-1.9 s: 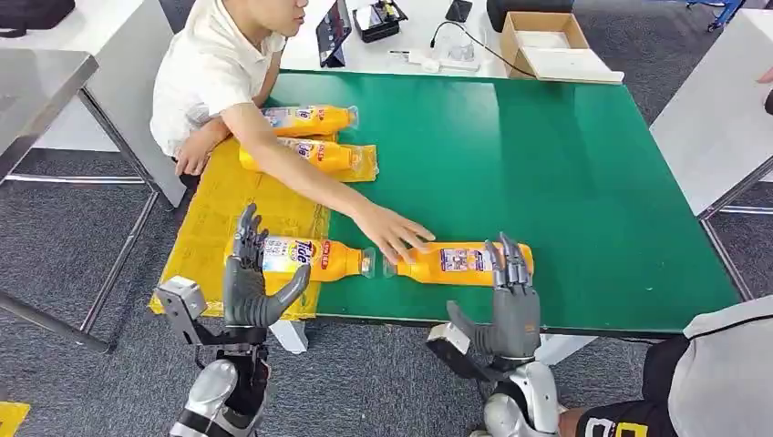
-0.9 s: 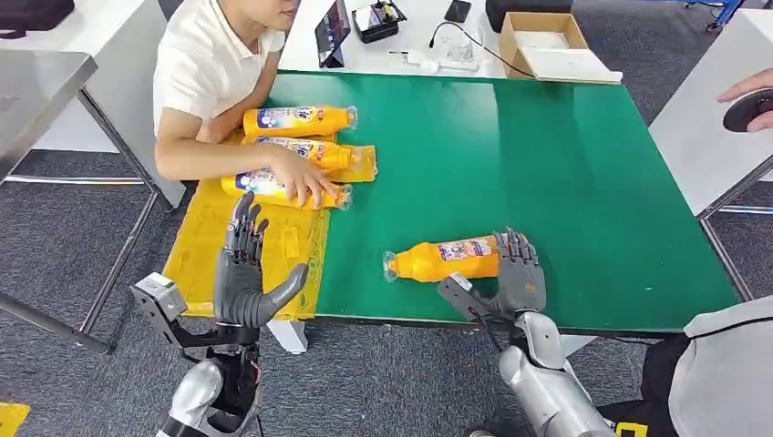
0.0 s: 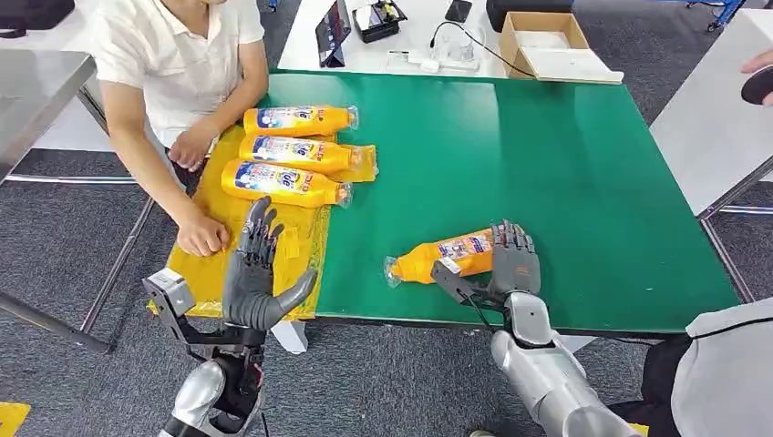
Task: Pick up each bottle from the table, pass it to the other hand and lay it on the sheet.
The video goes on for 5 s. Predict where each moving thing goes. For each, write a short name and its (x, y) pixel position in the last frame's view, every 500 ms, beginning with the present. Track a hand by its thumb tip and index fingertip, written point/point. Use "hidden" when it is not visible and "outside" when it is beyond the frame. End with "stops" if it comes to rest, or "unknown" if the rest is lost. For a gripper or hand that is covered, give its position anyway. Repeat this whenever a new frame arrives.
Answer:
orange detergent bottle: (457, 256) (458, 258) (460, 258) (461, 255) (471, 255) (480, 256) (489, 256) (474, 240) (456, 229) (420, 240) (383, 247)
left robot hand: (314, 270)/(267, 198) (316, 273)/(270, 199) (318, 274)/(274, 199) (321, 273)/(279, 198) (330, 272)/(291, 196) (339, 272)/(302, 194) (348, 272)/(314, 192) (345, 273)/(310, 196) (346, 279)/(310, 205) (360, 303)/(326, 230) (379, 317)/(343, 245)
right robot hand: (461, 281)/(494, 226) (459, 284)/(491, 223) (454, 284)/(484, 223) (448, 282)/(475, 225) (465, 280)/(484, 228) (481, 278)/(492, 232) (498, 276)/(501, 235) (481, 268)/(487, 233) (460, 265)/(469, 232) (424, 277)/(436, 237) (380, 282)/(397, 238)
human hand (white-shirted person) on the right: (178, 144)/(172, 159) (188, 44)/(181, 60) (205, 4)/(197, 14) (226, 4)/(219, 4) (219, 6)/(210, 7) (212, 9)/(202, 10) (205, 12)/(193, 13) (205, 11)/(202, 7) (204, 9)/(208, 1) (199, 6)/(202, 0) (193, 5)/(193, 0)
bystander's hand: (763, 103)/(742, 69) outside outside (715, 129)/(693, 104) (714, 134)/(691, 114) (713, 139)/(689, 124) (713, 144)/(687, 134) (745, 130)/(730, 117) (771, 120)/(763, 103) outside outside

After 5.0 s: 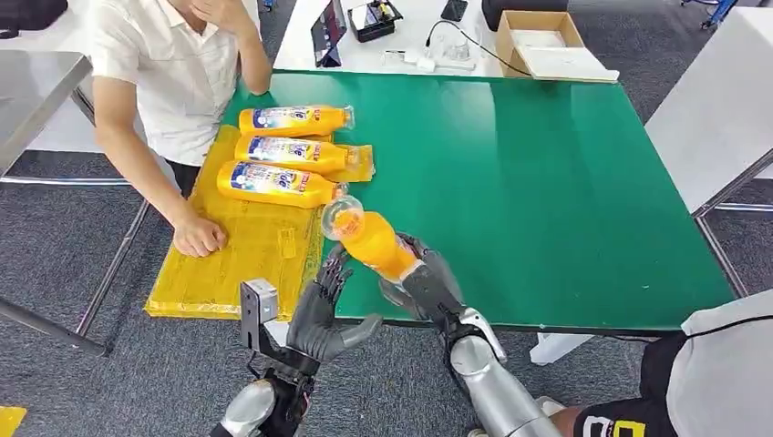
orange detergent bottle: (383, 247) (356, 260) (339, 267) (339, 263) (337, 260) (321, 250) (295, 219) (270, 202) (250, 214) (268, 227) (315, 238)
left robot hand: (379, 317)/(343, 245) (376, 304)/(332, 233) (370, 291)/(325, 228) (361, 279)/(324, 234) (359, 277)/(322, 232) (343, 266)/(301, 223) (317, 256)/(294, 191) (294, 235)/(285, 177) (279, 234)/(268, 189) (295, 245)/(287, 205) (335, 276)/(347, 211)
right robot hand: (380, 282)/(397, 238) (369, 294)/(373, 244) (362, 300)/(360, 246) (361, 298)/(364, 241) (362, 298)/(365, 240) (353, 305)/(376, 234) (357, 296)/(380, 227) (361, 291)/(368, 224) (351, 309)/(355, 240) (349, 320)/(350, 249) (353, 322)/(351, 249)
human hand (white-shirted person) on the left: (226, 234)/(222, 247) (227, 234)/(223, 247) (227, 234)/(223, 247) (227, 234)/(223, 247) (226, 233)/(222, 246) (227, 234)/(223, 248) (201, 250)/(193, 261) (174, 266)/(157, 278) (165, 271)/(152, 285) stops
human hand (white-shirted person) on the right: (193, 5)/(193, 0) (208, 6)/(208, 0) (214, 7)/(212, 0) (205, 6)/(203, 0) (205, 10)/(209, 2) (218, 12)/(224, 0) (204, 7)/(204, 0) (192, 8)/(184, 2) stops
bystander's hand: outside outside outside outside outside outside (763, 173)/(755, 205) (680, 177)/(657, 193) (700, 154)/(681, 176) (723, 140)/(707, 163) (709, 135)/(693, 161)

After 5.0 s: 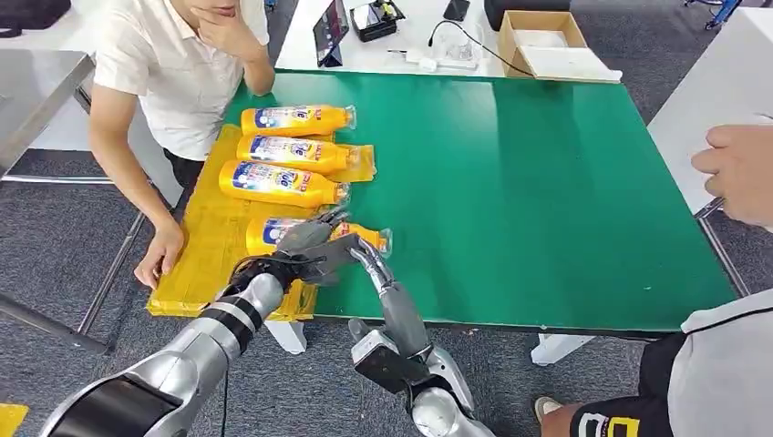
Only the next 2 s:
left robot hand: (335, 276)/(347, 211) (356, 267)/(341, 199) (314, 251)/(278, 198) (300, 292)/(253, 229) (291, 316)/(238, 247)
right robot hand: (353, 322)/(351, 249) (356, 324)/(359, 254) (406, 325)/(420, 250) (439, 354)/(454, 288) (459, 372)/(473, 311)
human hand (white-shirted person) on the left: (165, 272)/(152, 287) (165, 270)/(152, 287) (178, 187)/(165, 208) (265, 98)/(264, 111) (318, 45)/(322, 53)
human hand (white-shirted person) on the right: (196, 12)/(187, 5) (193, 8)/(187, 0) (179, 74)/(175, 85) (194, 111)/(192, 126) (203, 133)/(202, 151)

